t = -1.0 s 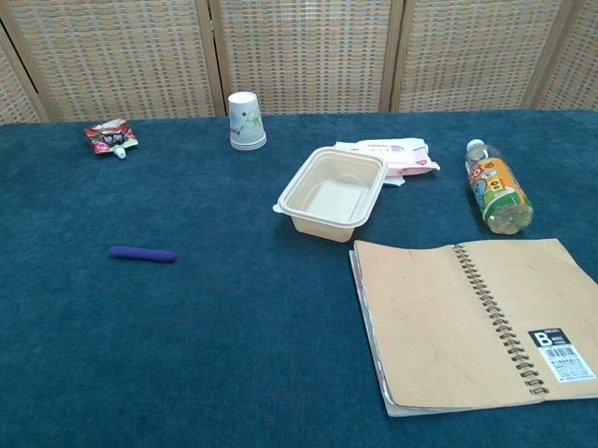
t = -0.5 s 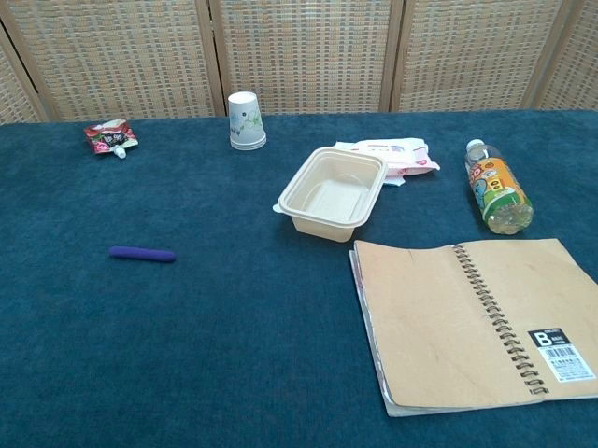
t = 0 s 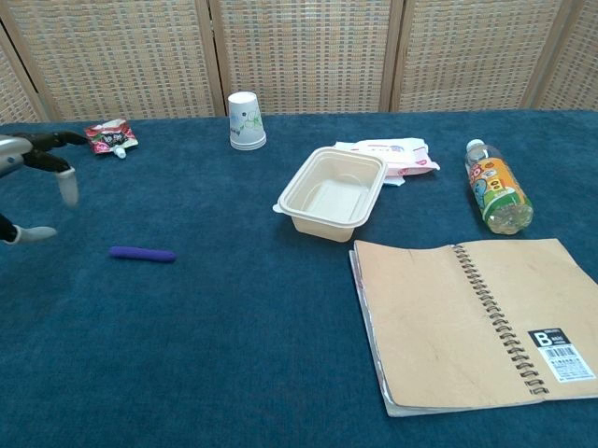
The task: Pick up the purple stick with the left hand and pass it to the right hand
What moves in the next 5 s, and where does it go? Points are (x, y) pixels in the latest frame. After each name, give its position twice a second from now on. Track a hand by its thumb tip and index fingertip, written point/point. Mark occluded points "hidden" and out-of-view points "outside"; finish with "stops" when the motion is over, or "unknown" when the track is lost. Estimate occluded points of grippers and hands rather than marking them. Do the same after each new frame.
purple stick: (142, 254) (142, 254) (142, 254) (142, 254) (142, 253) (147, 238) (162, 206) (240, 161) (336, 137) (363, 136) (365, 144)
left robot hand: (55, 231)/(72, 204) (105, 246)/(117, 230) (126, 259)/(136, 244) (138, 261)/(146, 247) (138, 259)/(145, 247) (143, 244)/(149, 234) (155, 213)/(163, 201) (230, 174)/(236, 161) (326, 152)/(330, 140) (353, 151)/(355, 141) (355, 158)/(358, 148)
right robot hand: outside outside outside outside outside outside outside outside outside (528, 152)/(489, 101) (431, 137)/(410, 109)

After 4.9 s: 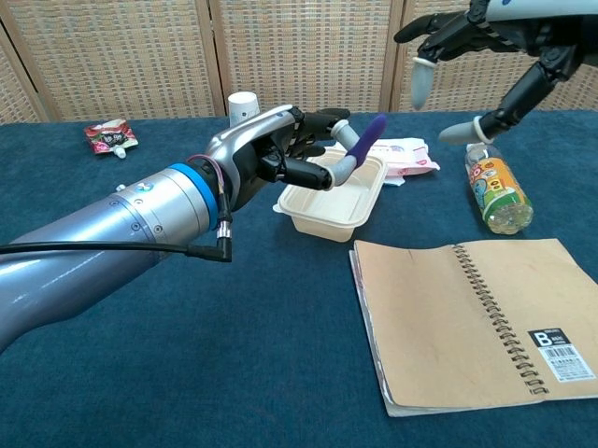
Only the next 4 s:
purple stick: (364, 144) (365, 147) (369, 149) (371, 149) (372, 151) (373, 151) (372, 150) (368, 139) (362, 125)
left robot hand: (354, 159)/(357, 148) (360, 156)/(361, 146) (362, 161)/(363, 150) (364, 161)/(364, 150) (366, 163)/(366, 152) (367, 163)/(368, 152) (366, 162)/(368, 151) (348, 156)/(351, 148) (322, 148)/(327, 144)
right robot hand: (440, 137)/(418, 107) (392, 136)/(381, 117) (392, 132)/(379, 113) (387, 133)/(376, 115) (380, 138)/(370, 122) (382, 137)/(377, 125) (383, 135)/(380, 125) (389, 122)/(387, 114) (399, 105)/(397, 96)

